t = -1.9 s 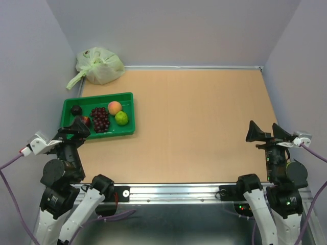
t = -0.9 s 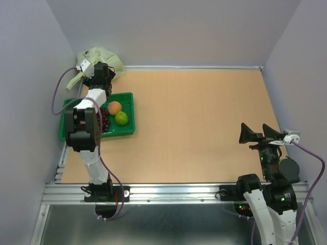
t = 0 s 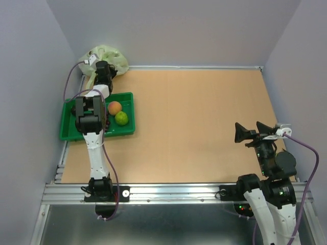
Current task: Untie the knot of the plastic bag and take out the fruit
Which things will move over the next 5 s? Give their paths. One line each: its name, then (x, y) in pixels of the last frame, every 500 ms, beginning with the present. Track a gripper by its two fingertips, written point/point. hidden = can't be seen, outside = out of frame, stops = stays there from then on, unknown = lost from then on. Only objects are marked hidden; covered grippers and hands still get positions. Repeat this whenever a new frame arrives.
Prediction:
light green plastic bag: (104, 62) (152, 96) (192, 140) (181, 148) (180, 149) (178, 139) (176, 134) (177, 140) (179, 143) (179, 141) (179, 140)
robot's left gripper: (114, 69)/(114, 69) (183, 75)/(183, 75) (182, 144)/(182, 144) (167, 148)/(167, 148) (167, 148)/(167, 148) (164, 145)/(164, 145) (147, 123)/(147, 123) (157, 114)/(171, 115) (166, 130)/(180, 130) (166, 136)/(179, 133) (164, 130)/(173, 125)
robot's right gripper: (235, 122)/(254, 120) (235, 121)/(253, 120) (223, 114)/(239, 110) (194, 127)/(204, 122) (177, 137)/(183, 130) (179, 131)/(179, 131) (205, 117)/(205, 117) (191, 122)/(204, 116) (190, 130)/(190, 129) (191, 132)/(191, 132) (191, 136)/(191, 136)

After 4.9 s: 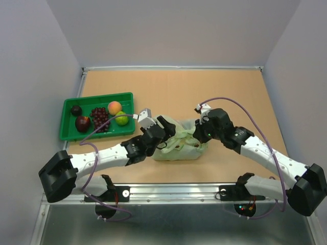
light green plastic bag: (179, 140) (178, 132) (178, 120) (178, 129) (176, 132) stops
robot's left gripper: (163, 131)/(174, 125) (157, 120)/(157, 120) (153, 118)/(153, 118) (154, 132)/(154, 132) (152, 131)/(152, 131) (150, 130)/(150, 130) (148, 130)/(148, 130) (145, 126)/(156, 127) (177, 124)/(188, 129) (175, 117)/(188, 124) (178, 132)/(181, 134)
robot's right gripper: (191, 136)/(191, 136) (203, 125)/(203, 125) (213, 111)/(218, 112) (190, 115)/(204, 107) (176, 133)/(187, 122) (184, 141)/(192, 133) (189, 123)/(189, 123) (188, 122)/(188, 122) stops

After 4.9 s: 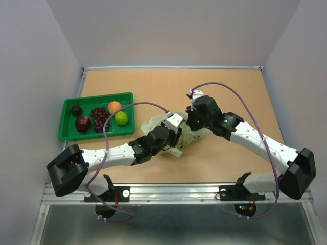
light green plastic bag: (174, 133) (177, 136) (186, 130) (185, 129) (183, 131) stops
yellow pear-shaped fruit: hidden hidden hidden (182, 134) (182, 135) (184, 134) (184, 133) hidden hidden hidden (174, 130)
robot's left gripper: (176, 129)/(181, 133) (178, 140)/(178, 140) (172, 156)/(172, 156) (173, 145)/(183, 150) (160, 143)/(169, 142) (146, 133)/(155, 129) (185, 134)/(195, 134) (176, 128)/(185, 127) (180, 135)/(190, 133) (181, 132)/(188, 132) (172, 127)/(179, 128)
robot's right gripper: (187, 122)/(187, 122) (185, 120)/(185, 120) (212, 102)/(212, 102) (194, 101)/(208, 99) (205, 132)/(206, 132) (212, 138)/(212, 138) (209, 134)/(209, 134) (209, 132)/(209, 132) (209, 133)/(209, 133) (211, 132)/(211, 132) (212, 133)/(212, 133)

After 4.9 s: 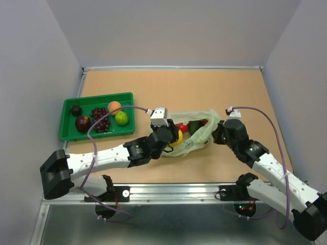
yellow pear-shaped fruit: (175, 138) (171, 107) (123, 113) (118, 123) stops
bright red round fruit: (181, 127) (180, 128) (180, 128) (180, 128) (180, 128) hidden hidden hidden (181, 132) (126, 113) (95, 105)
robot's left gripper: (170, 127)/(178, 127) (164, 96)/(171, 96) (103, 106)/(108, 101) (102, 111)/(115, 100) (172, 126)/(188, 128) (180, 130)/(192, 131) (176, 120)/(191, 119) (175, 125)/(188, 125) (181, 122)/(196, 126) (115, 91)/(129, 84) (81, 107)/(90, 97)

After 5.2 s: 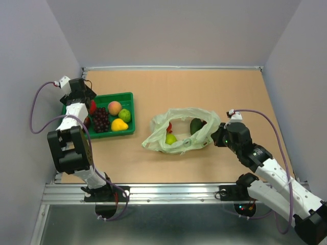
green pear: (171, 140) (171, 140) (171, 140) hidden hidden hidden (169, 143) hidden hidden hidden (162, 123)
robot's left gripper: (78, 107)/(89, 96) (85, 97)/(99, 86) (158, 109)/(174, 109) (175, 131)/(186, 131) (169, 139)/(185, 138) (164, 144)/(180, 140) (156, 147)/(173, 143) (160, 146)/(176, 143) (161, 144)/(175, 141) (160, 134)/(173, 129) (150, 121)/(160, 113)

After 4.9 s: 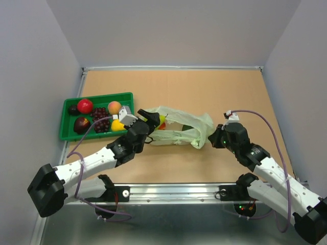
light green plastic bag: (179, 128) (179, 129) (179, 135) (181, 139) stops
green pear: (158, 120) (171, 130) (171, 139) (173, 145) (181, 146) (184, 146) hidden (174, 136) (131, 117) (111, 113) (111, 115)
robot's left gripper: (147, 122)/(157, 113) (162, 126)/(173, 123) (161, 134)/(174, 133) (162, 142)/(175, 139) (161, 145)/(176, 148) (171, 138)/(187, 142) (176, 137)/(187, 140) (175, 135)/(188, 139) (126, 100)/(139, 96) (96, 113)/(109, 103) (121, 112)/(136, 107)
robot's right gripper: (209, 137)/(209, 137) (208, 136)/(215, 137) (196, 128)/(209, 123) (191, 145)/(201, 140) (193, 144)/(204, 140) (193, 142)/(205, 139) (193, 142)/(205, 139) (197, 138)/(209, 136) stops

